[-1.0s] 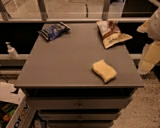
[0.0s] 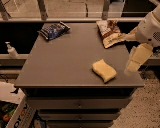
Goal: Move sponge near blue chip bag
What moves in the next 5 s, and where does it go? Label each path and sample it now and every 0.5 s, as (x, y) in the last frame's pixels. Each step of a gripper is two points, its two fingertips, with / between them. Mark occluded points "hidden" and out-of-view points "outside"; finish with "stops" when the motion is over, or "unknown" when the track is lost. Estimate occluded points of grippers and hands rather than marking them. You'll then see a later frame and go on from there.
yellow sponge: (104, 71) (104, 71) (104, 71) (104, 71) (104, 70) (104, 70) (104, 70) (106, 65) (110, 51) (109, 50) (100, 44)
robot gripper: (128, 74)/(123, 38) (115, 78)/(112, 46) (107, 82)/(106, 50) (102, 86)/(103, 55) (100, 87)/(102, 60) (99, 80)/(101, 61) (100, 76)/(101, 63) (101, 71)/(103, 58) (104, 56)/(106, 42) (103, 55)/(105, 42) (94, 49)/(97, 36)

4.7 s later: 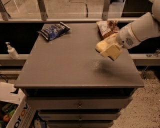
yellow sponge: (108, 50) (96, 41) (88, 36) (81, 34) (74, 34) (70, 34) (66, 34) (65, 33) (66, 34) (67, 36) (68, 38)
robot gripper: (102, 55)/(104, 41) (89, 46)/(93, 33) (81, 41)/(86, 29) (75, 38)/(80, 27) (68, 38)/(73, 27) (64, 38)/(69, 27) (61, 38)/(65, 27) (60, 37)/(65, 27) (61, 38)/(65, 28) (61, 41)/(66, 28) (59, 45)/(66, 25)

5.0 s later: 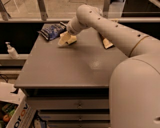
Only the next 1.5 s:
robot gripper: (59, 45)/(66, 25) (63, 44)/(72, 25) (68, 44)/(79, 25) (70, 44)/(83, 25)

